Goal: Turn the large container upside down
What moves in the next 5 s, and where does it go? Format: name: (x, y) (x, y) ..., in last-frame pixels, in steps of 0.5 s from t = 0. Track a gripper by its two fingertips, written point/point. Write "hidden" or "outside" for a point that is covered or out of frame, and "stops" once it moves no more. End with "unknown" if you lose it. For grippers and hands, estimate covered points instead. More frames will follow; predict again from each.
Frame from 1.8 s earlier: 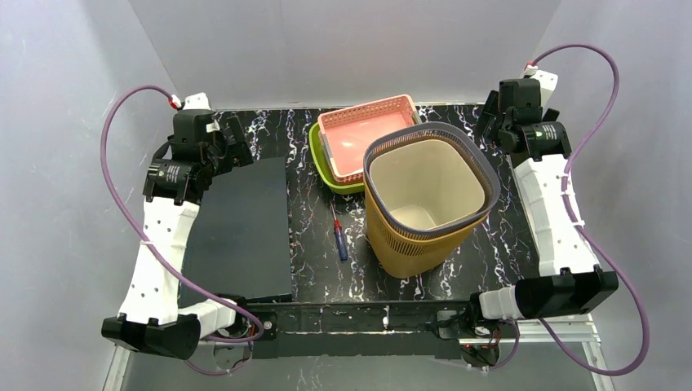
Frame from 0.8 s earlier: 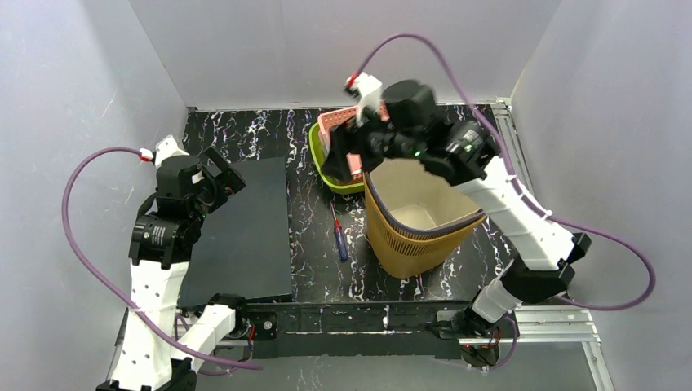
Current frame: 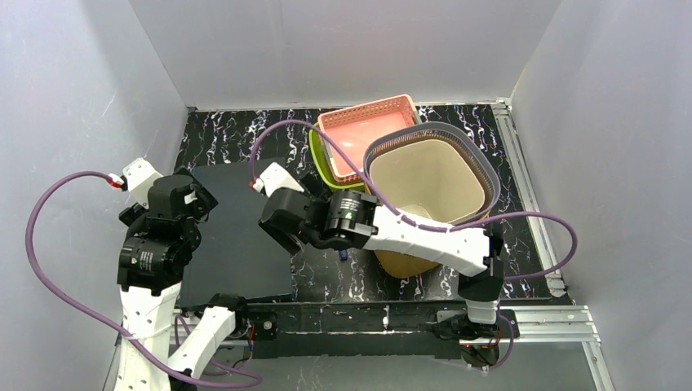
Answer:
flat dark grey box: (237, 229) (237, 229) (237, 229) (237, 229) (237, 229) (237, 229) (237, 229) (237, 229) (236, 227) (233, 213) (231, 199)
robot's left gripper: (162, 221)/(197, 193) (166, 225)/(201, 197) (205, 253)/(234, 225) (240, 287)/(262, 255) (261, 296)/(281, 265) (269, 299)/(290, 268) (273, 298)/(292, 267) (266, 298)/(286, 270) (259, 294)/(280, 267) (252, 277)/(274, 252) (242, 255)/(264, 232)
robot's right gripper: (291, 232)/(317, 204) (319, 245)/(340, 220) (333, 237)/(356, 215) (321, 235)/(348, 215) (319, 225)/(349, 208) (319, 221)/(349, 206) (320, 219)/(350, 205) (319, 221)/(349, 206) (319, 224)/(349, 210) (317, 226)/(348, 212) (311, 231)/(341, 217)

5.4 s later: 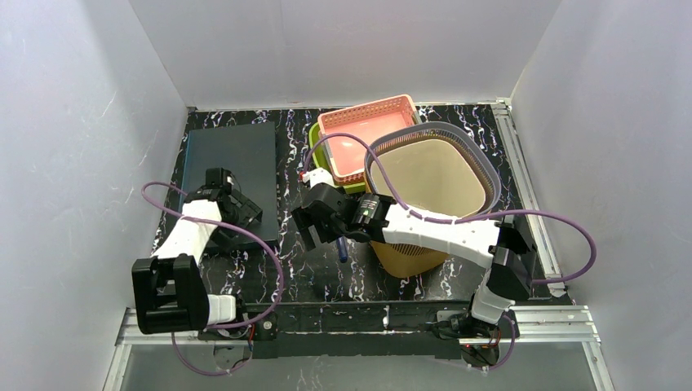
flat dark grey box: (228, 187) (226, 177) (224, 169) stops
robot's left gripper: (236, 245)/(257, 220) (232, 232)/(251, 206) (220, 223)/(240, 199) (199, 211)/(220, 184) (194, 245)/(213, 214) (206, 240)/(226, 210) (223, 217)/(242, 190) (268, 205)/(295, 188) (271, 215)/(301, 206) (270, 212)/(300, 205) (265, 215)/(295, 207)
robot's right gripper: (306, 238)/(334, 223) (302, 240)/(330, 226) (285, 236)/(312, 223) (261, 220)/(288, 207) (254, 201)/(282, 190) (274, 200)/(301, 185) (282, 181)/(313, 164) (312, 153)/(348, 140) (318, 163)/(354, 152) (322, 164)/(357, 154) (321, 167)/(357, 157)

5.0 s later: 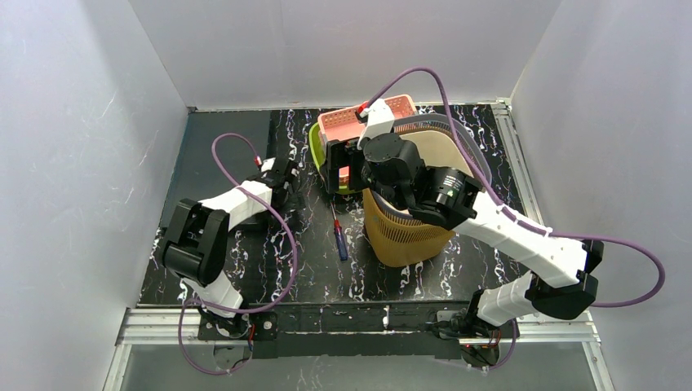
blue and red screwdriver: (338, 233) (338, 233) (338, 233) (338, 233) (337, 236) hidden (311, 193) (306, 184) stops
robot's left gripper: (263, 216)/(293, 208) (259, 216)/(289, 208) (301, 222)/(332, 217) (328, 234)/(358, 227) (345, 238)/(372, 226) (325, 236)/(354, 225) (285, 219)/(315, 207) (289, 207)/(319, 196) (312, 203)/(337, 191) (325, 187)/(351, 179) (323, 177)/(353, 172)
robot's right gripper: (321, 167)/(357, 157) (319, 171)/(354, 160) (325, 165)/(359, 154) (336, 162)/(371, 153) (338, 161)/(372, 152) (338, 161)/(373, 152) (336, 171)/(371, 160) (387, 127)/(431, 118) (462, 126)/(514, 125) (484, 124)/(525, 124) (454, 145)/(488, 151)

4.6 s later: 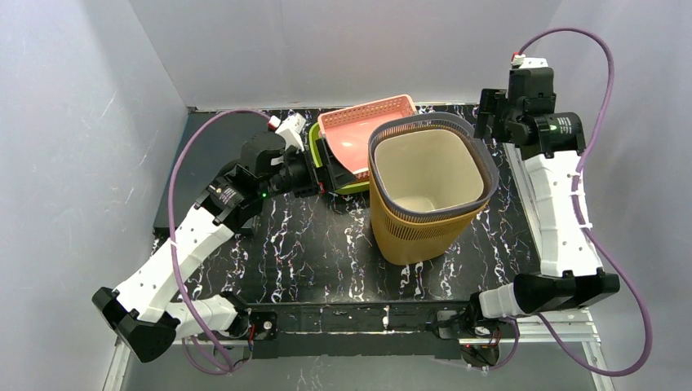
large beige container: (426, 181) (423, 180) (373, 192) (336, 206) (336, 206) (336, 206) (336, 206) (336, 206) (335, 206) (333, 206) (317, 206)
grey perforated basket: (429, 178) (426, 177) (375, 190) (337, 204) (337, 204) (337, 204) (337, 204) (337, 204) (337, 204) (335, 204) (320, 205)
yellow perforated basket: (425, 197) (422, 197) (374, 208) (337, 221) (337, 221) (337, 221) (337, 221) (337, 221) (337, 221) (336, 221) (323, 221)
robot's left gripper: (327, 183)/(355, 177) (319, 180)/(350, 175) (287, 180)/(323, 174) (247, 192)/(281, 187) (259, 199)/(288, 197) (262, 198)/(289, 196) (261, 199)/(288, 197) (261, 199)/(287, 197) (261, 198)/(286, 196) (258, 193)/(278, 191) (237, 176)/(254, 174)
robot's right gripper: (483, 129)/(522, 133) (446, 147)/(477, 154) (382, 155)/(411, 158) (367, 155)/(399, 151) (350, 173)/(365, 166) (348, 174)/(365, 163) (352, 177)/(368, 165) (363, 177)/(376, 168) (368, 175)/(371, 172) (363, 173)/(363, 173) (349, 171)/(349, 171)

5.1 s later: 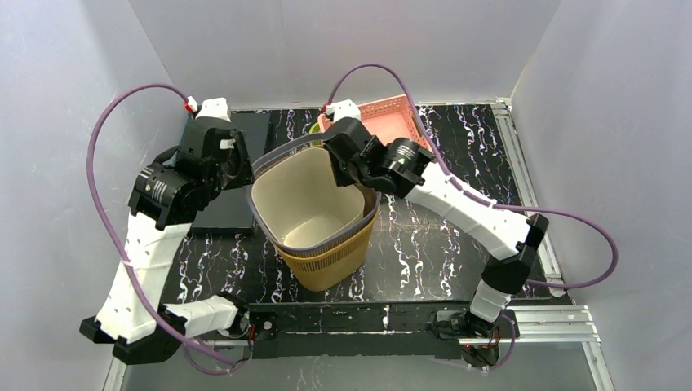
large beige container: (311, 206) (297, 201) (301, 193) (300, 190) (295, 191) (297, 194) (301, 196) (301, 193) (301, 185) (306, 177) (311, 171)
grey perforated basket: (315, 205) (301, 205) (302, 205) (302, 205) (302, 205) (302, 205) (304, 205) (305, 204) (304, 202) stops
robot's left gripper: (231, 170)/(248, 167) (218, 159)/(242, 154) (222, 172)/(251, 164) (244, 185)/(265, 181) (247, 198)/(251, 197) (246, 194)/(248, 193) (248, 192)/(250, 191) (232, 189)/(259, 179) (205, 195)/(237, 178) (212, 184)/(242, 171) (238, 178)/(265, 178)
robot's right gripper: (337, 170)/(337, 170) (326, 165)/(326, 165) (336, 152)/(336, 152) (338, 148)/(338, 148) (329, 151)/(329, 151) (323, 156)/(335, 151) (329, 157)/(337, 154) (331, 148)/(331, 148) (335, 133)/(335, 133) (343, 125)/(343, 125) (350, 119)/(350, 119)

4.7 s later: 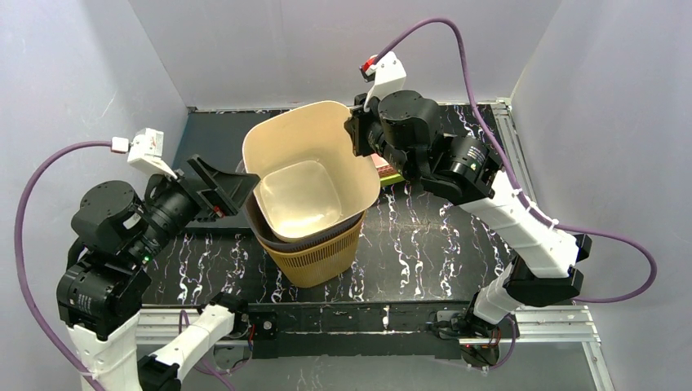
large beige container: (310, 173) (311, 170) (320, 162) (367, 136) (411, 122) (433, 165) (425, 203) (420, 216) (419, 220) (417, 229) (416, 232)
grey perforated basket: (304, 200) (303, 197) (303, 197) (303, 195) (304, 194) (305, 187) (298, 171) (285, 153) stops
yellow perforated basket: (306, 218) (305, 215) (305, 215) (305, 214) (306, 213) (307, 206) (301, 191) (289, 174) stops
green tray: (365, 151) (365, 151) (365, 151) (365, 151) (365, 151) (366, 151) (373, 147) (376, 143) stops
robot's left gripper: (229, 179)/(258, 173) (227, 177)/(255, 179) (204, 202)/(237, 182) (226, 205)/(257, 186) (238, 206)/(264, 192) (248, 187)/(256, 183) (243, 166)/(247, 165) (226, 141)/(229, 140) (213, 138)/(241, 128) (212, 145)/(244, 132) (249, 198)/(271, 188)
robot's right gripper: (348, 121)/(348, 121) (350, 119)/(350, 119) (365, 116)/(365, 116) (426, 82)/(426, 82) (485, 77)/(485, 77) (491, 134)/(491, 134) (469, 179)/(469, 179) (464, 185)/(464, 185) (452, 174)/(452, 174) (434, 181)/(434, 181) (424, 180)/(424, 180)

